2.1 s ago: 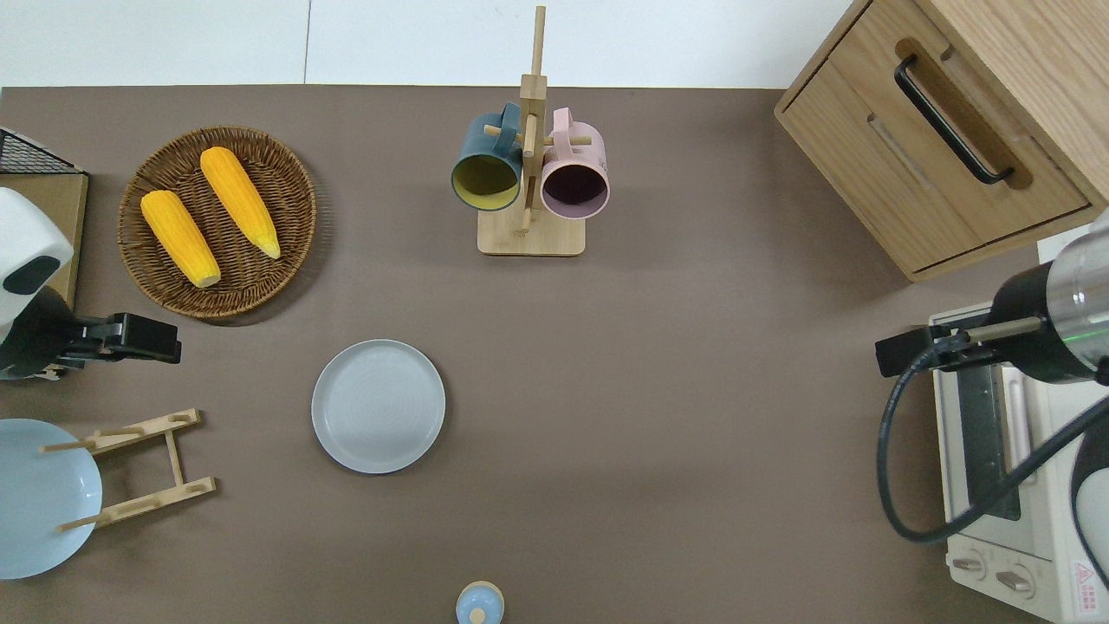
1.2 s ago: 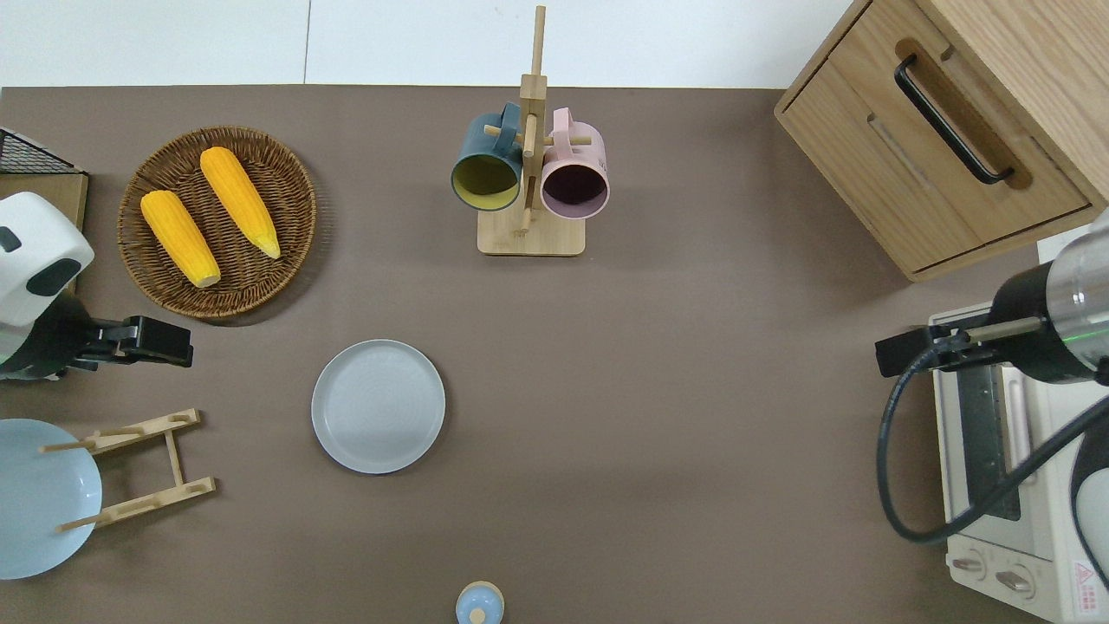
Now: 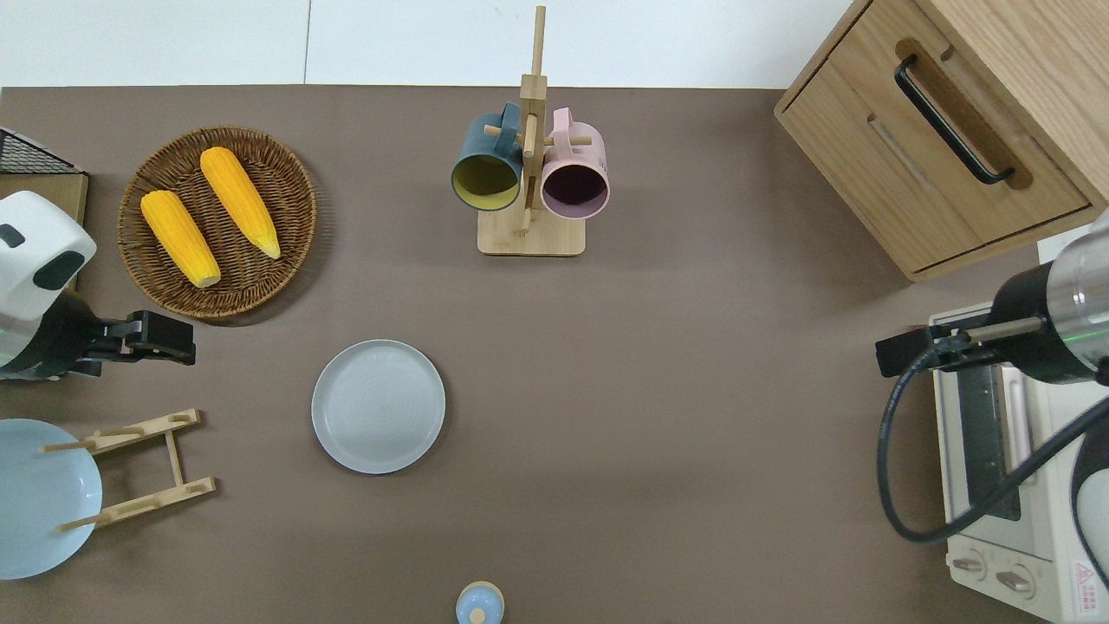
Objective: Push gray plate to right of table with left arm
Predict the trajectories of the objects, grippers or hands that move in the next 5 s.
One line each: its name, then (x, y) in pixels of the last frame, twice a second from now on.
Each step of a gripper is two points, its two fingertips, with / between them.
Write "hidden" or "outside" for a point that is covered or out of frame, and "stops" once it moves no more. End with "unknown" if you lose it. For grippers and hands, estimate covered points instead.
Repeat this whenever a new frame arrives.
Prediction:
robot's left gripper: (189, 356)/(100, 369) (208, 371)/(124, 386) (233, 375)/(154, 392) (252, 386)/(178, 403) (277, 395)/(209, 411) (311, 404)/(247, 419) (326, 408)/(264, 423) (343, 418)/(284, 432) (343, 422)/(300, 431) (333, 425)/(331, 426) (333, 425)/(331, 426)

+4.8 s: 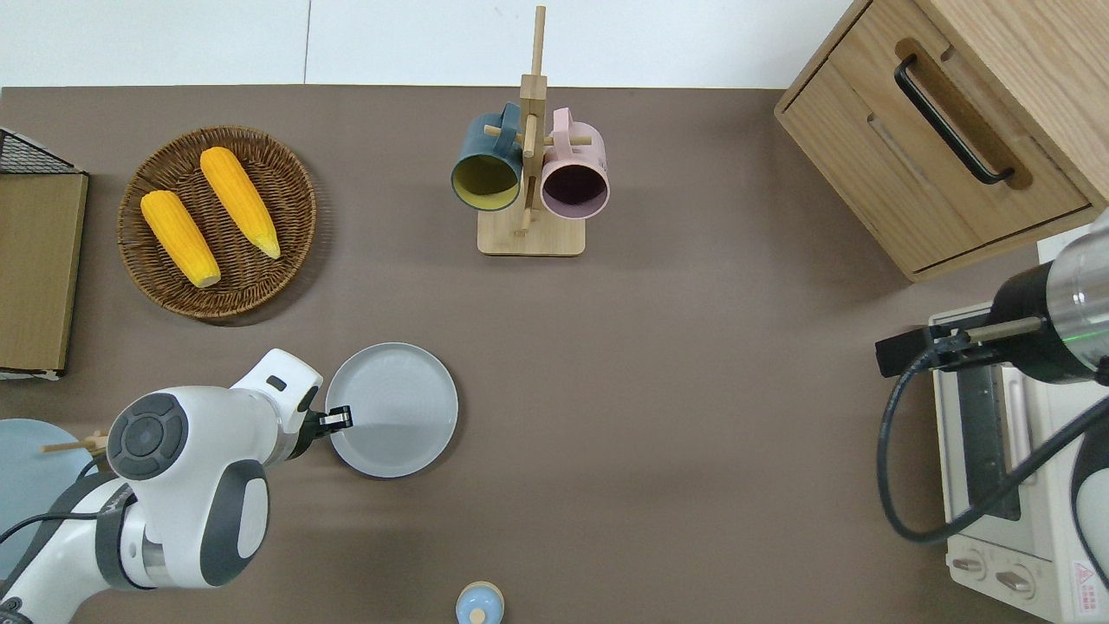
gray plate: (392, 409) (397, 409) (426, 411) (512, 400) (578, 393) (617, 392) (672, 399) (712, 413) (749, 416) (756, 416) (762, 416)
robot's left gripper: (333, 426)/(331, 426) (349, 428)/(346, 429) (393, 433)/(390, 434) (471, 428)/(469, 429) (527, 420)/(525, 421) (574, 422)/(572, 423) (622, 428)/(620, 429) (653, 444)/(651, 445) (692, 444)/(690, 445) (706, 443)/(704, 443) (721, 429)/(681, 446)

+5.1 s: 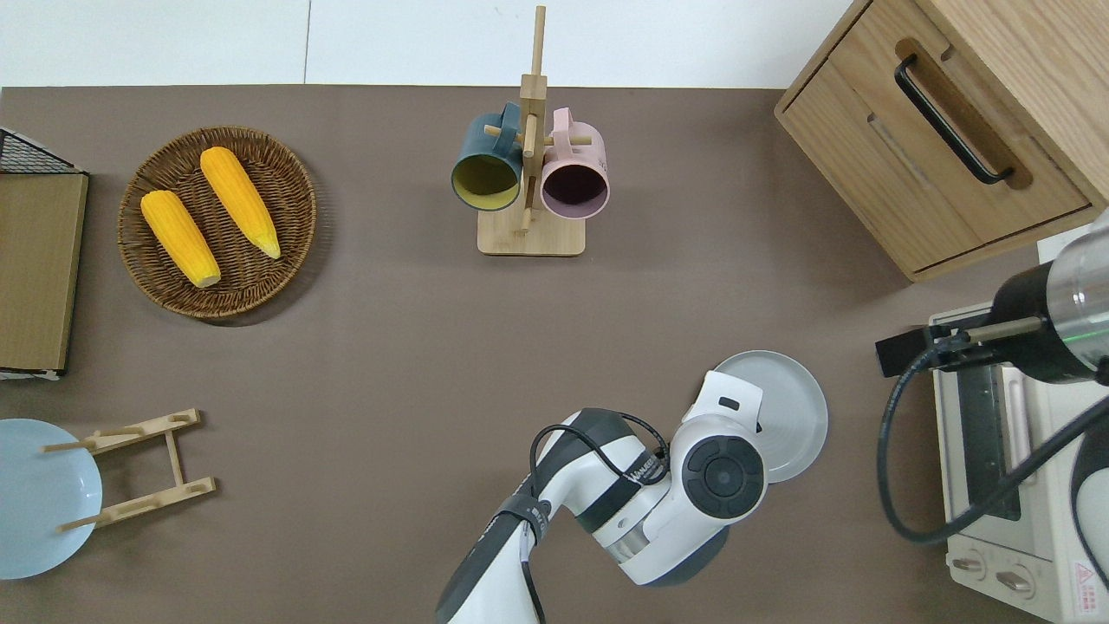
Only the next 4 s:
robot's left gripper: (720, 427)/(679, 446) (691, 402)/(632, 429) (621, 377)/(555, 403) (523, 341)/(447, 368) (407, 343)/(319, 366) (253, 336)/(155, 352) (88, 366)/outside (30, 409)/outside (96, 394)/outside

